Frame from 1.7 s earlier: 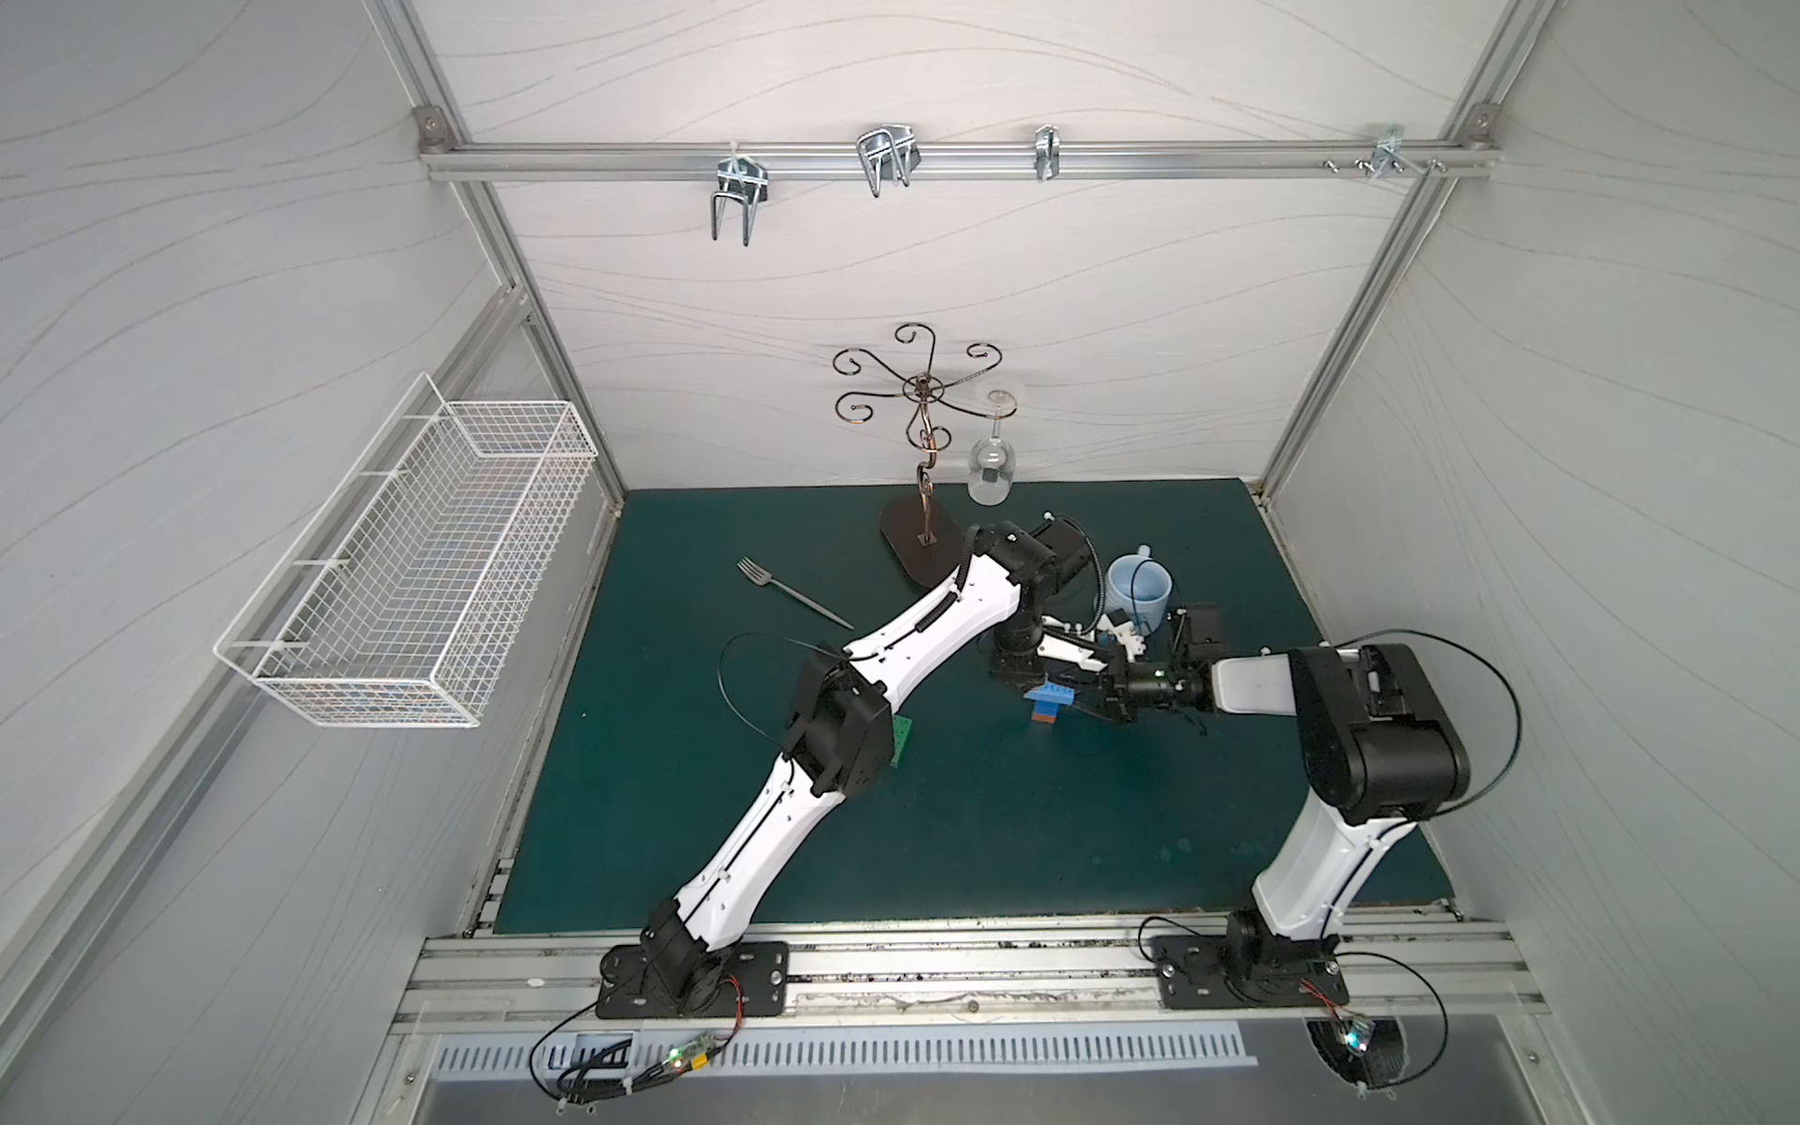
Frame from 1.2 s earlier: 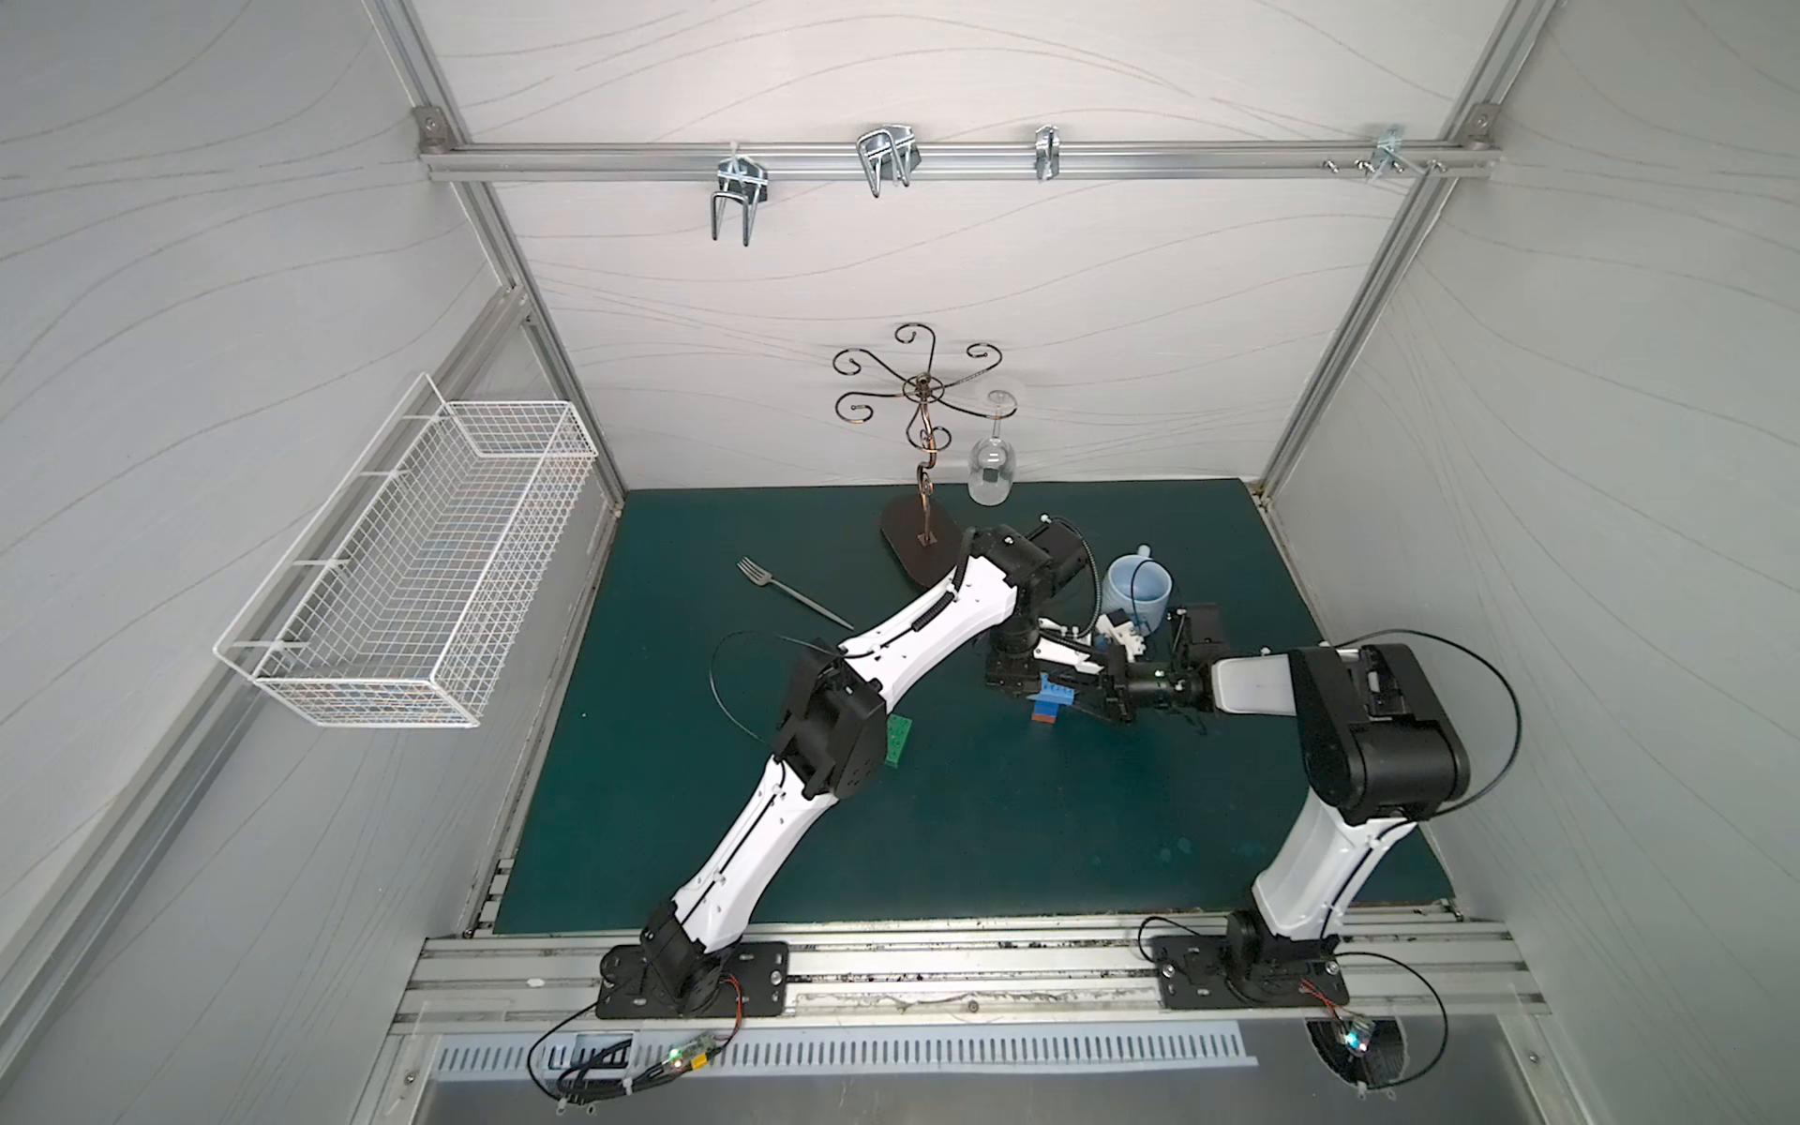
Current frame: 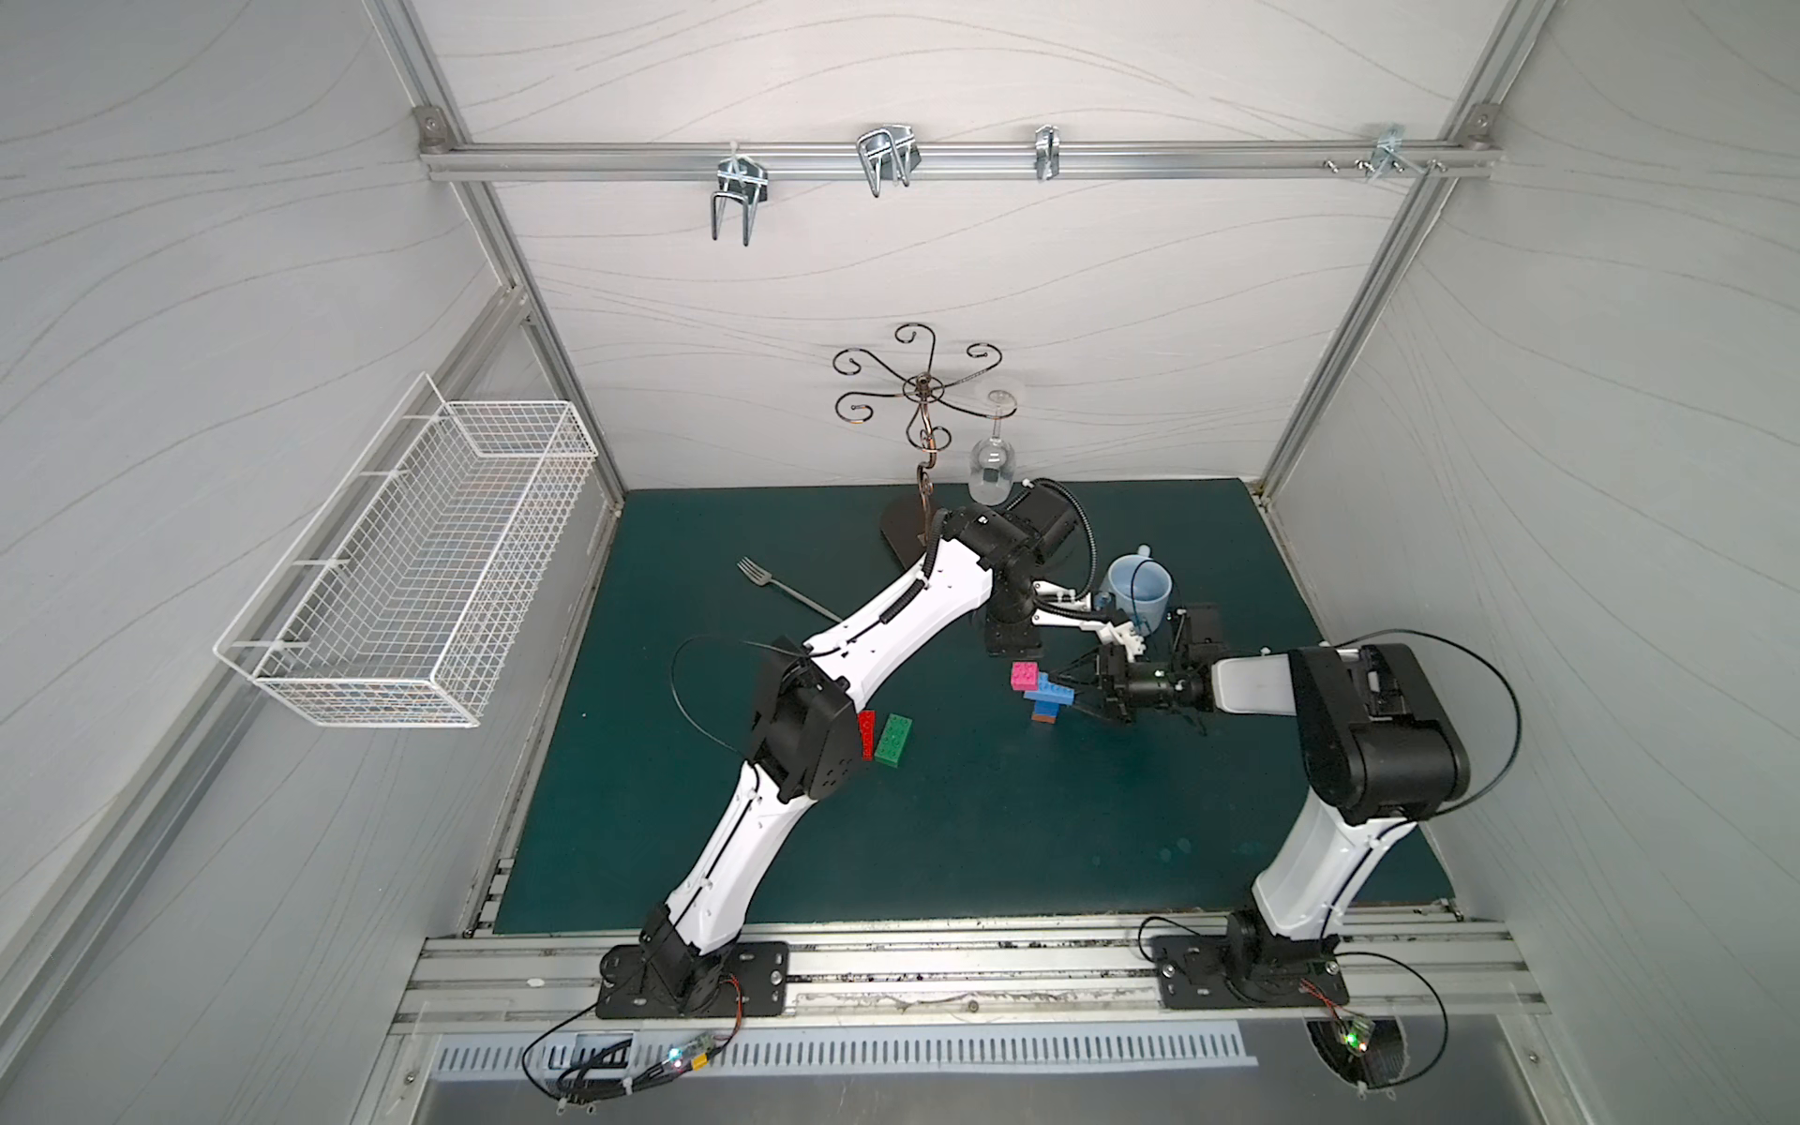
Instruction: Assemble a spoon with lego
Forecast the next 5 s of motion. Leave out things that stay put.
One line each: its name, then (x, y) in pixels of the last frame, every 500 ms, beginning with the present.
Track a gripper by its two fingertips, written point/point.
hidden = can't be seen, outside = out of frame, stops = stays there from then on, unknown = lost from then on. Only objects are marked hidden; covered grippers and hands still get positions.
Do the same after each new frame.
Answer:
left gripper: (1007, 658)/(1012, 638) (1013, 665)/(1018, 648) (1018, 669)/(1021, 655) (1021, 669)/(1024, 655) (1024, 667)/(1027, 653) (1046, 652)/(1049, 636) (995, 676)/(1004, 644) (920, 726)/(939, 678) (849, 703)/(847, 644) (802, 734)/(793, 678) (798, 747)/(789, 692)
right gripper: (1057, 706)/(1055, 678) (1057, 706)/(1055, 678) (1057, 706)/(1055, 678) (1057, 706)/(1055, 678) (1058, 706)/(1055, 678) (1060, 706)/(1055, 678) (1067, 710)/(1059, 675) (1074, 712)/(1066, 675) (1052, 669)/(1041, 641) (911, 714)/(906, 678) (893, 716)/(887, 681)

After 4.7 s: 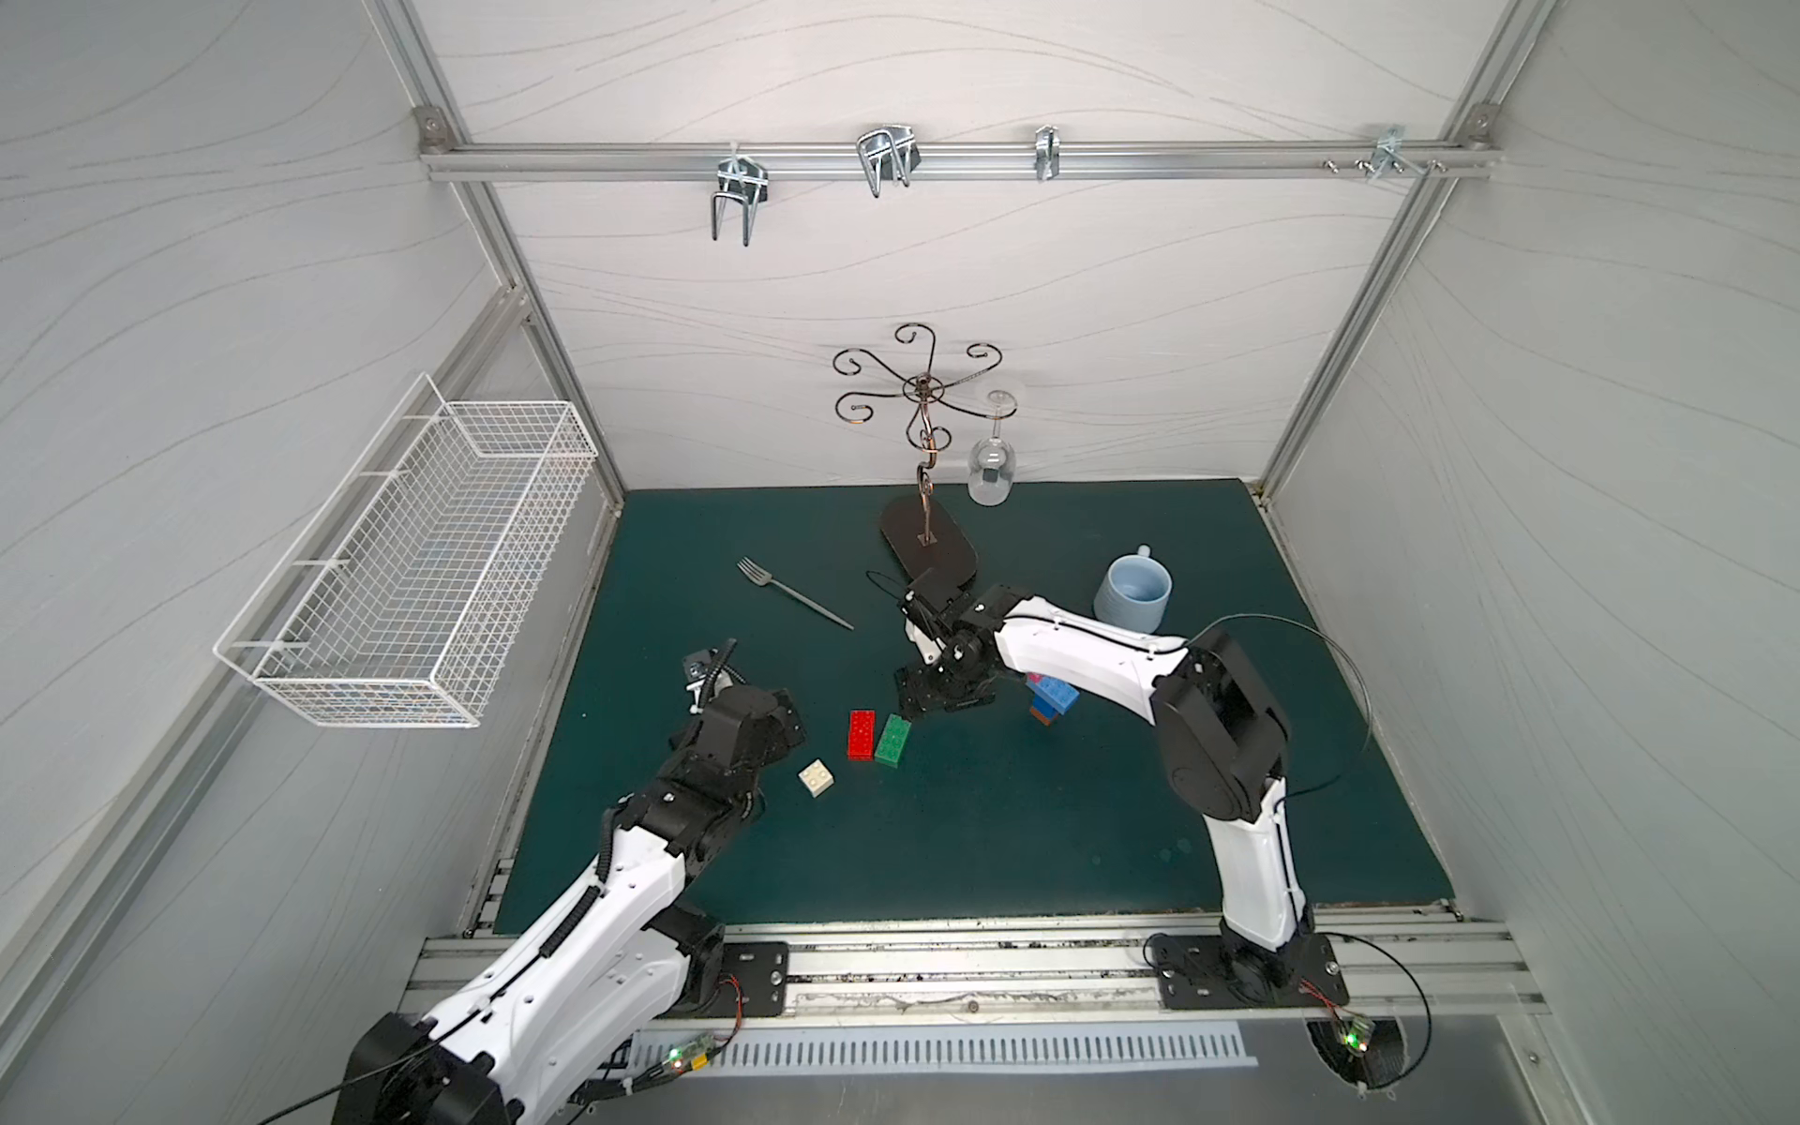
green lego brick: (892, 740) (892, 740) (899, 745) (907, 750) (923, 751) (931, 751) (931, 751) (933, 746) (987, 675) (1061, 688) (1076, 690)
left gripper: (796, 745)/(787, 692) (799, 748)/(790, 692) (800, 748)/(790, 693) (801, 748)/(790, 694) (805, 748)/(794, 695) (809, 750)/(798, 697) (812, 753)/(801, 700) (817, 751)/(804, 698) (841, 731)/(832, 681) (894, 710)/(889, 664) (913, 705)/(910, 658)
right gripper: (900, 714)/(897, 678) (889, 717)/(880, 683) (893, 730)/(902, 706) (896, 743)/(924, 729) (908, 753)/(937, 738) (916, 757)/(942, 740) (917, 757)/(942, 740) (917, 752)/(944, 735) (979, 681)/(1004, 667) (1050, 693)/(1074, 675) (1067, 694)/(1088, 676)

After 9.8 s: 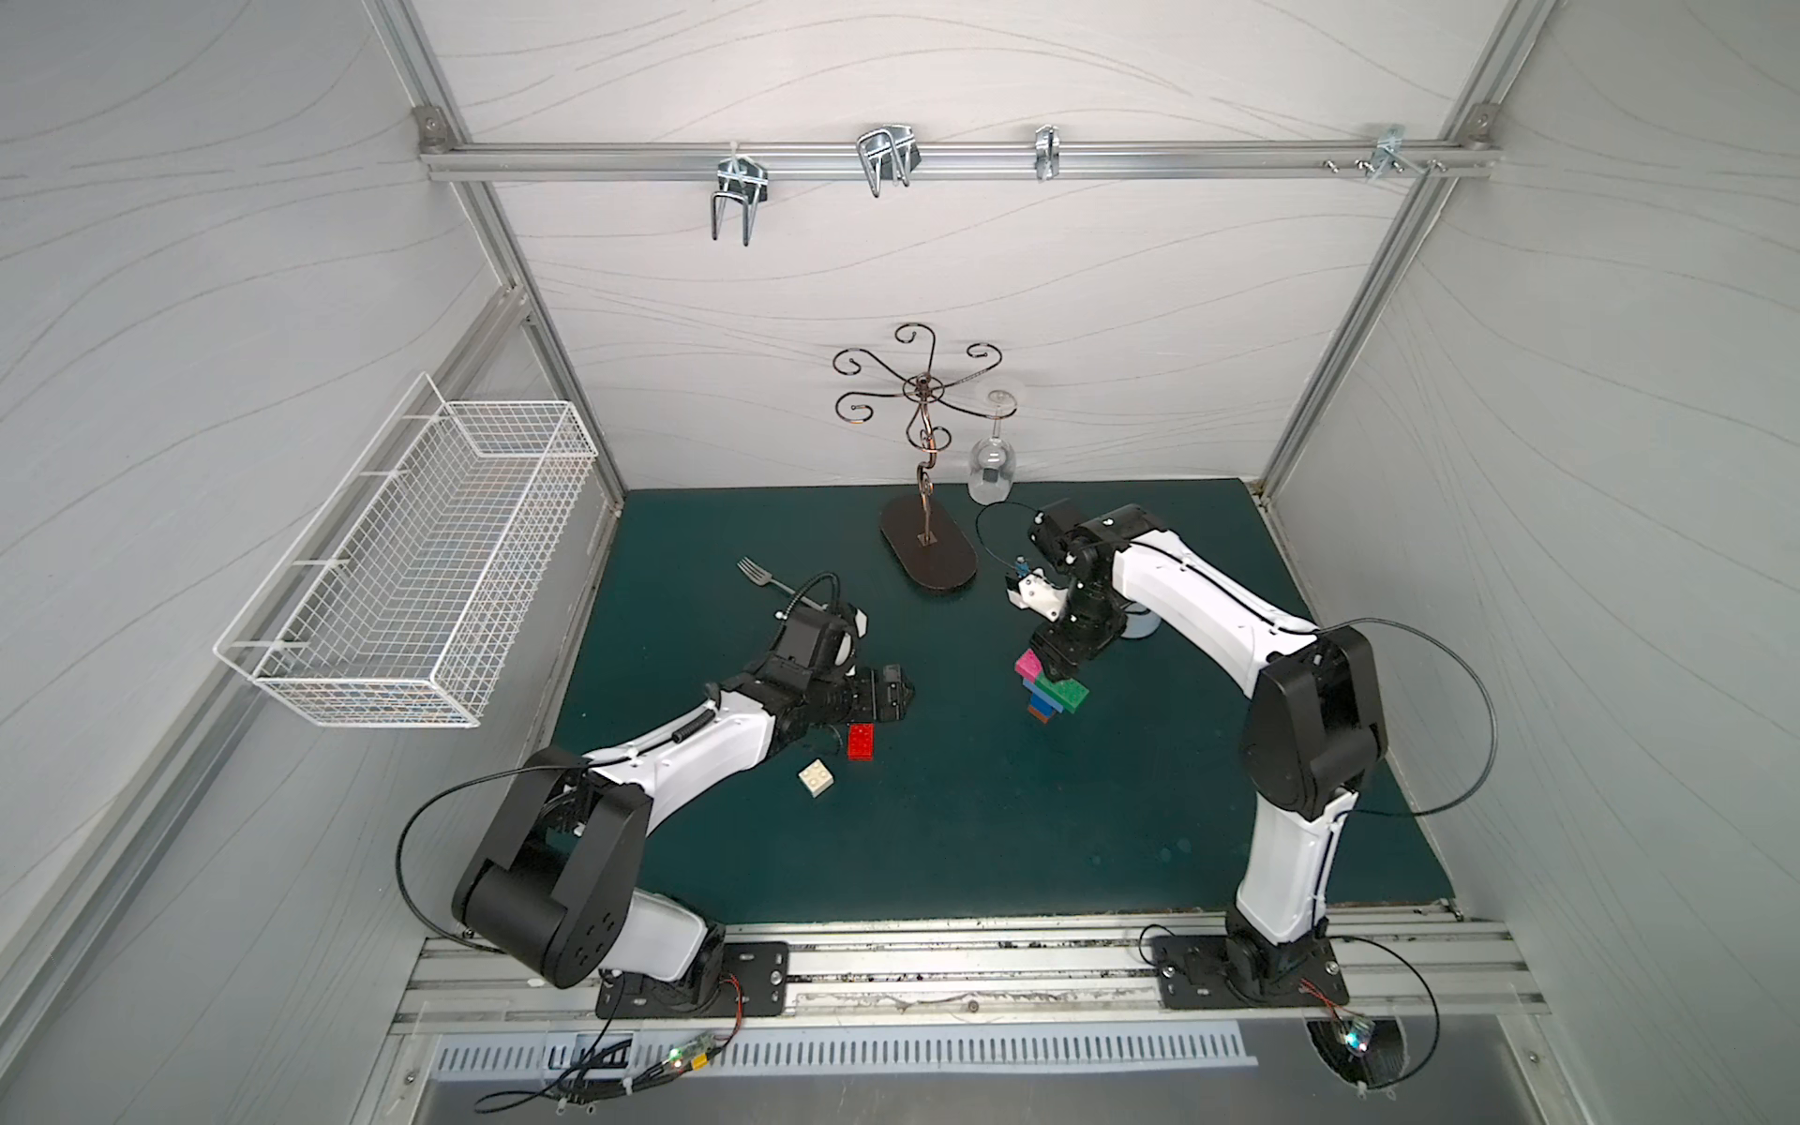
red lego brick: (861, 737) (867, 737) (874, 736) (883, 731) (883, 731) (883, 731) (885, 728) (983, 674) (1048, 660) (1049, 678) (1049, 678)
left gripper: (908, 717)/(908, 669) (912, 731)/(907, 687) (899, 734)/(890, 692) (831, 708)/(817, 667) (802, 740)/(779, 701) (802, 743)/(779, 704) (802, 745)/(779, 706) (849, 744)/(833, 701) (892, 747)/(885, 700) (904, 750)/(901, 702) (906, 748)/(903, 700)
right gripper: (1052, 678)/(1066, 667) (1041, 659)/(1058, 646) (1021, 646)/(1043, 633) (956, 667)/(985, 654) (864, 714)/(897, 697) (865, 728)/(895, 712) (868, 737)/(896, 720) (973, 682)/(996, 665) (1042, 665)/(1062, 648) (1043, 681)/(1063, 664) (1043, 681)/(1063, 664)

